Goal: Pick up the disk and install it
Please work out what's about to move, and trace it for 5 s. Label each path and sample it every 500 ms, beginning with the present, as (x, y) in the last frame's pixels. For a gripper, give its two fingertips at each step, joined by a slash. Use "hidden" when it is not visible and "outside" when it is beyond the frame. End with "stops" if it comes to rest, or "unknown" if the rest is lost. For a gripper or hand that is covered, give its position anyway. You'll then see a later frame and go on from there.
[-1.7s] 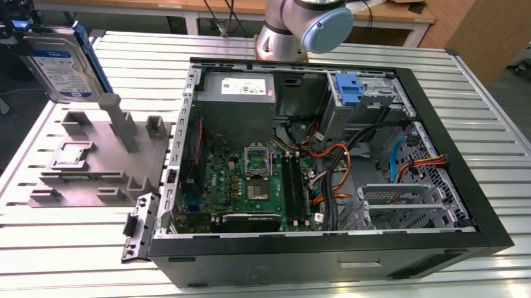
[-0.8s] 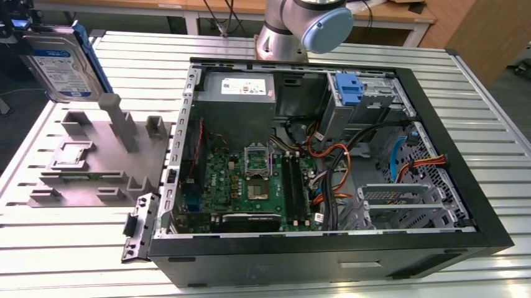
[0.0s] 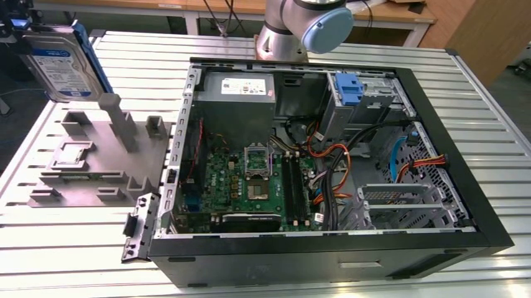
gripper: (35, 46)/(27, 57) (34, 45)/(26, 56) (34, 44)/(25, 54) (32, 42)/(24, 53) (32, 41)/(24, 52) (31, 40)/(23, 51) stops

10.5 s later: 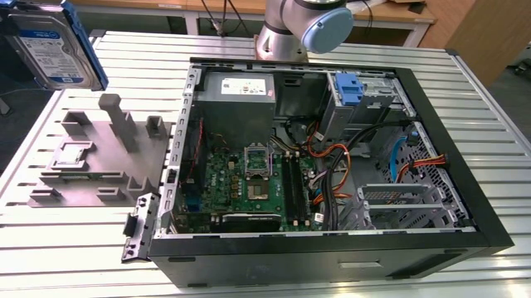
hard disk in blue caddy: (57, 47) (57, 46) (56, 46) (56, 45) (56, 44) (55, 44) (55, 43) (54, 42) (53, 40) stops
gripper: (23, 28)/(14, 38) (22, 27)/(13, 37) (22, 26)/(13, 36) (21, 25)/(12, 35) (20, 24)/(11, 34) (20, 24)/(11, 34) (20, 23)/(11, 34) (19, 21)/(9, 31) (18, 19)/(8, 29) stops

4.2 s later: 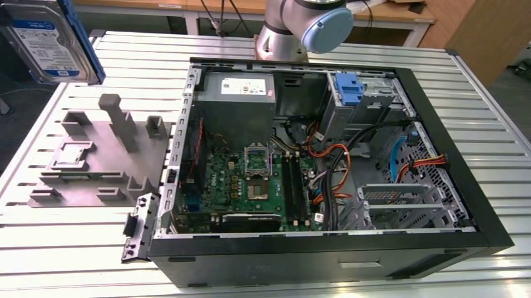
hard disk in blue caddy: (53, 40) (52, 38) (51, 37) (51, 36) (50, 35) (49, 34) (49, 32) (48, 31) stops
gripper: (17, 19)/(8, 29) (16, 17)/(7, 27) (15, 16)/(6, 26) (14, 14)/(5, 24) (13, 13)/(4, 23) (12, 11)/(3, 21) (11, 10)/(1, 20) (10, 8)/(0, 18) stops

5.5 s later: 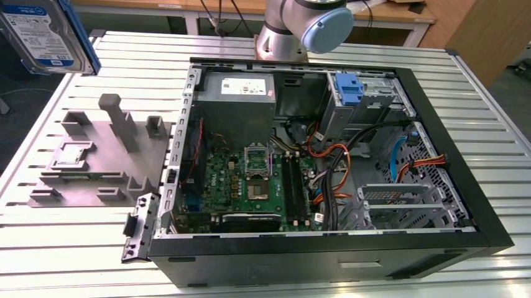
hard disk in blue caddy: (46, 27) (45, 26) (44, 25) (43, 23) (42, 22) (42, 20) (41, 19) (40, 18) (39, 16) stops
gripper: (7, 4)/outside (7, 3)/outside (6, 1)/outside outside outside outside outside outside outside outside outside

